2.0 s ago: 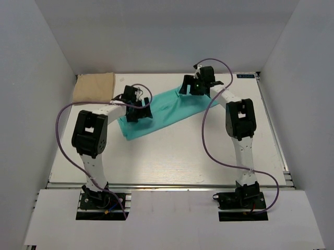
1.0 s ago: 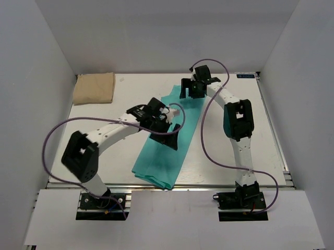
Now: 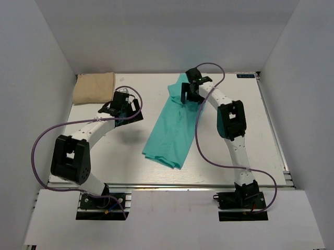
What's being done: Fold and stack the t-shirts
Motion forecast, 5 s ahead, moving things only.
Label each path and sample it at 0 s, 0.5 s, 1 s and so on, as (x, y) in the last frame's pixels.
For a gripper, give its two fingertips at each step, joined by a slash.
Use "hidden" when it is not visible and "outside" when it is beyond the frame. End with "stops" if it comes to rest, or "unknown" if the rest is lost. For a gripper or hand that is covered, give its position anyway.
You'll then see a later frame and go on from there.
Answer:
teal t-shirt: (175, 123) (188, 117) (188, 117) (189, 117) (189, 117) (189, 115) (190, 105) (190, 103) stops
robot's left gripper: (127, 122)/(142, 118) (131, 124)/(146, 121) (150, 136)/(163, 138) (158, 148)/(168, 151) (165, 152)/(165, 152) (170, 148)/(170, 148) (174, 115)/(174, 115) (175, 105)/(175, 105) (176, 100)/(176, 100) (163, 87)/(174, 83) (163, 112)/(176, 112)
robot's right gripper: (185, 103)/(198, 104) (186, 99)/(200, 93) (194, 143)/(208, 143) (190, 157)/(201, 160) (195, 159)/(195, 159) (194, 153)/(194, 153) (198, 129)/(198, 129) (202, 113)/(202, 113) (200, 106)/(203, 107) (202, 88)/(212, 95) (201, 119)/(212, 124)

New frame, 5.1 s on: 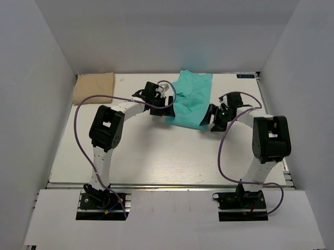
teal t-shirt: (190, 101) (191, 101) (188, 106) (184, 111) (181, 116) (179, 117) (179, 112) (180, 106) (179, 106) (178, 110) (176, 126)
robot's left gripper: (163, 115)/(175, 116) (170, 121)/(172, 121) (168, 136)/(168, 136) (171, 128)/(171, 128) (164, 111)/(164, 111) (160, 112)/(160, 112) (163, 98)/(163, 98) (159, 89)/(169, 84) (162, 83)/(174, 82) (169, 112)/(179, 112) (163, 139)/(175, 140)
robot's right gripper: (200, 125)/(211, 130) (201, 127)/(204, 128) (205, 138)/(205, 138) (205, 128)/(205, 128) (198, 125)/(198, 125) (199, 122)/(199, 122) (198, 108)/(198, 108) (201, 79)/(203, 87) (199, 87)/(208, 91) (184, 113)/(192, 117) (185, 140)/(194, 142)

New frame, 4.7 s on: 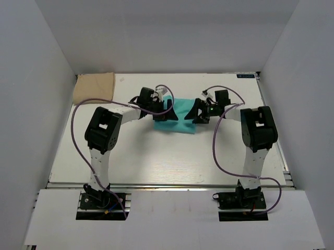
teal t-shirt: (176, 115) (176, 133) (176, 140) (176, 139) (175, 129) (177, 127) (178, 126) (179, 126) (182, 125) (176, 120) (143, 104)
robot's left gripper: (168, 120)/(178, 120) (157, 127)/(170, 129) (152, 126)/(161, 127) (160, 121)/(160, 121) (159, 108)/(159, 108) (148, 104)/(162, 103) (152, 118)/(166, 117) (158, 126)/(171, 125) (170, 125)/(173, 125) (164, 118)/(164, 118) (133, 93)/(133, 93)
robot's right gripper: (184, 119)/(192, 122) (187, 135)/(197, 136) (190, 127)/(201, 128) (194, 123)/(194, 123) (196, 114)/(196, 114) (189, 104)/(200, 107) (198, 109)/(211, 111) (199, 116)/(212, 118) (202, 118)/(216, 121) (207, 117)/(221, 120) (207, 117)/(221, 120)

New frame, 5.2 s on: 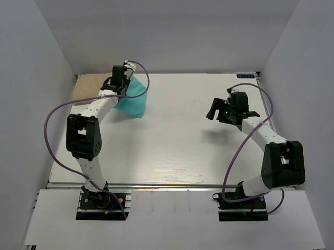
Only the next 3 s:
teal t-shirt: (131, 97) (118, 86) (109, 79) (100, 79) (92, 84) stops
robot's left gripper: (119, 88)/(119, 88) (103, 76)/(103, 76) (97, 70)/(97, 70) (88, 74)/(88, 74) (68, 79)/(84, 78) (73, 80)/(89, 77) (127, 106)/(142, 105)
robot's right gripper: (207, 116)/(221, 119) (206, 113)/(220, 116) (204, 112)/(217, 116) (203, 111)/(216, 115) (202, 111)/(214, 115) (201, 109)/(213, 114) (203, 114)/(216, 118)

